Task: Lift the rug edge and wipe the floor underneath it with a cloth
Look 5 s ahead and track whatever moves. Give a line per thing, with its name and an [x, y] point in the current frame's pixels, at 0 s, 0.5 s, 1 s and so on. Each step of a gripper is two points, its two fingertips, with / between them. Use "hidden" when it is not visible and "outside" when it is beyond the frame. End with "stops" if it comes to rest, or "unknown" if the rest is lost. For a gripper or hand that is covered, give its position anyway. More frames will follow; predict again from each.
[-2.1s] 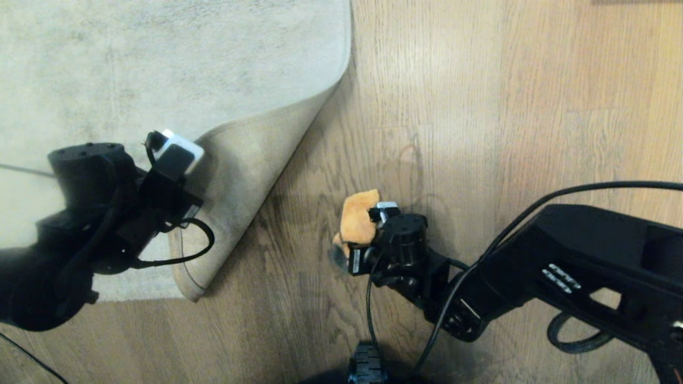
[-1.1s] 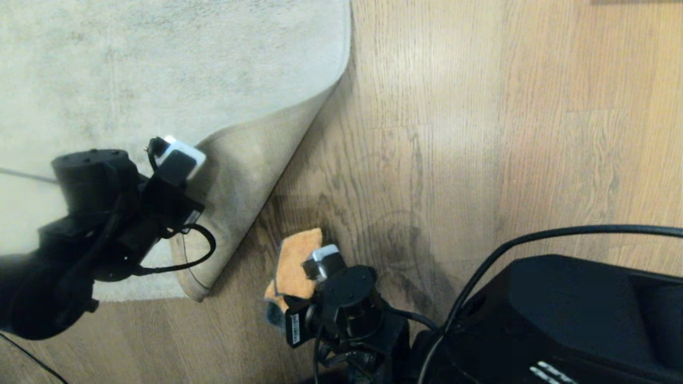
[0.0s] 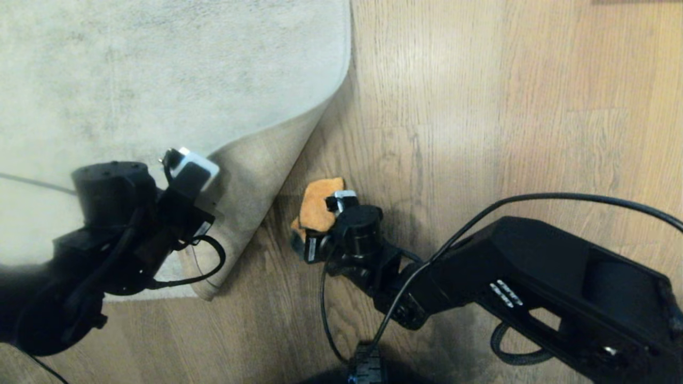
orange cloth: [317, 213] [349, 203] [376, 227] [333, 278] [292, 283] [287, 244] [312, 202] [349, 206] [361, 271] [317, 321] [280, 291]
robot's left gripper: [193, 196]/[197, 198] [189, 194]/[194, 196] [186, 193]/[190, 195] [182, 195]/[187, 197] [182, 196]/[186, 199] [179, 197]/[184, 199] [175, 203]/[180, 205] [169, 201]/[174, 203] [165, 205]/[170, 207] [164, 209]/[169, 212] [167, 213]/[172, 216]
robot's right gripper: [307, 225]/[314, 224] [343, 211]/[350, 210] [373, 241]/[380, 240] [329, 295]/[337, 292] [282, 306]/[290, 302] [268, 259]/[276, 257] [303, 210]/[310, 209] [339, 217]/[347, 217] [367, 283]/[375, 280] [313, 347]/[320, 341] [273, 310]/[281, 306]

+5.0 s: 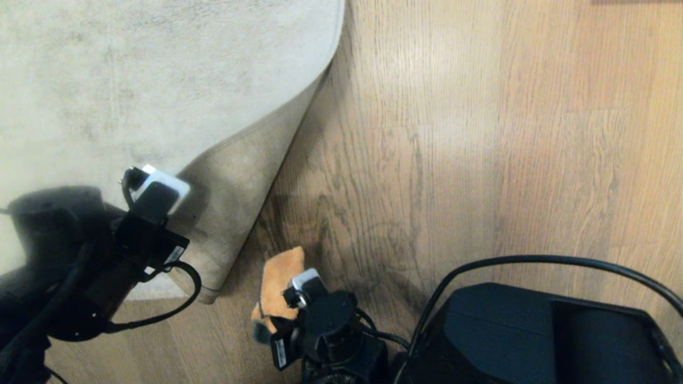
orange cloth: [280, 291] [293, 232] [320, 192] [353, 217] [375, 252] [322, 288] [286, 277] [288, 225] [318, 190] [354, 177] [413, 170]
robot's right gripper: [273, 310]/[281, 306] [283, 247]/[290, 245] [309, 202]/[317, 201] [352, 212]/[360, 211] [368, 273]/[376, 271] [310, 327]/[318, 321] [271, 300]/[280, 296] [276, 233]/[284, 232] [304, 196]/[312, 195] [339, 198]/[347, 197] [395, 181]/[402, 179]

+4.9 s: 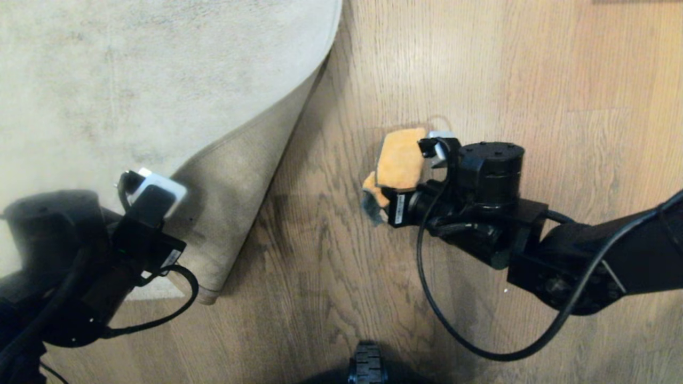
orange cloth: [397, 171] [516, 167] [608, 195] [658, 254] [670, 315] [674, 359] hidden hidden hidden hidden hidden
robot's left gripper: [162, 216]/[167, 219] [157, 218]/[162, 221] [155, 220]/[160, 222] [157, 220]/[163, 223] [157, 223]/[163, 225] [157, 224]/[162, 226] [159, 225]/[164, 228] [162, 232]/[167, 234] [163, 230]/[168, 232] [162, 233]/[167, 235] [178, 240]/[184, 242]
robot's right gripper: [384, 185]/[392, 184] [481, 169]/[490, 169] [612, 208]/[623, 210] [657, 263]/[670, 265] [672, 326]/outside outside outside outside stops

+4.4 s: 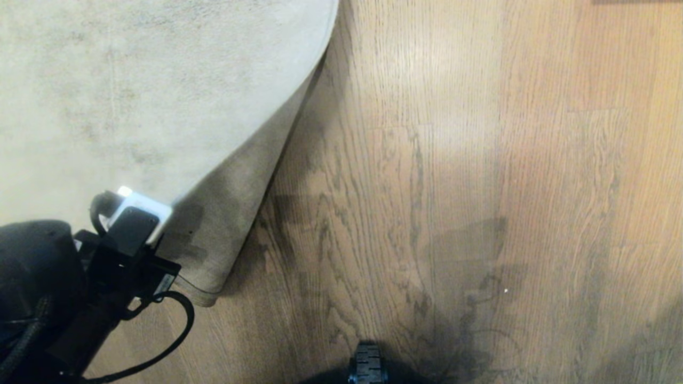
light grey rug: [154, 137] [154, 137] [154, 137] [156, 137] [162, 137] [166, 138] [168, 139] [174, 143] [179, 148] stops
robot's left gripper: [163, 232]/[168, 234] [176, 238]/[181, 241] [179, 240]/[185, 242] [181, 240]/[187, 242] [180, 240]/[188, 243] [167, 232]/[212, 248] [172, 227]/[234, 242] [180, 197]/[249, 206] [180, 204]/[252, 220] [207, 235]/[273, 259] [252, 273]/[269, 281]

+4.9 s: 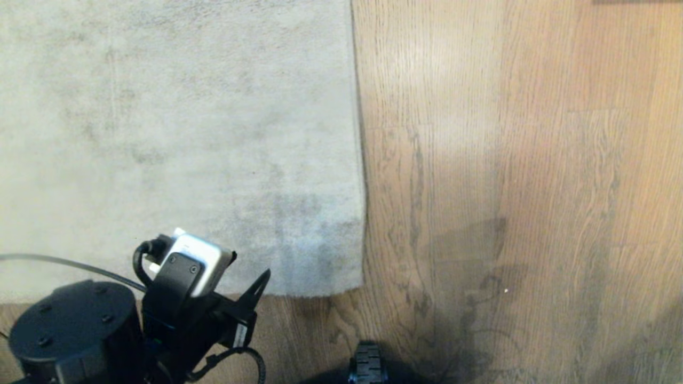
robot's left gripper: [241, 261]/[273, 276] [275, 300]/[276, 301] [280, 331]/[282, 332] [303, 287]/[304, 287] [327, 263]/[328, 263] [331, 260]/[332, 261] [345, 248]/[346, 248] [344, 248]/[345, 249] [343, 268]/[344, 269] [341, 278]/[342, 279] [340, 267]/[341, 268]

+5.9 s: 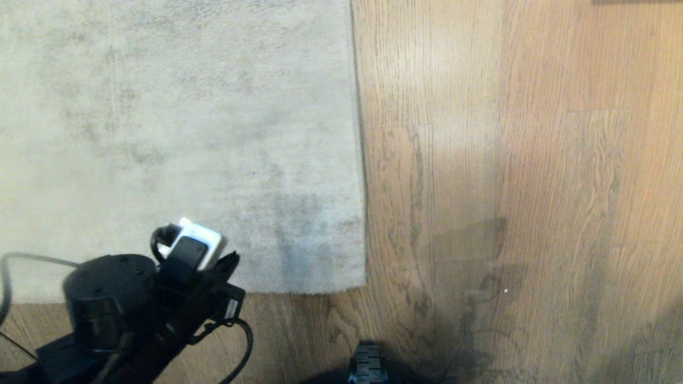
robot's left gripper: [242, 260]/[243, 261] [158, 267]/[160, 267] [112, 303]/[114, 304] [86, 341]/[88, 342] [69, 382]/[71, 383] outside outside stops

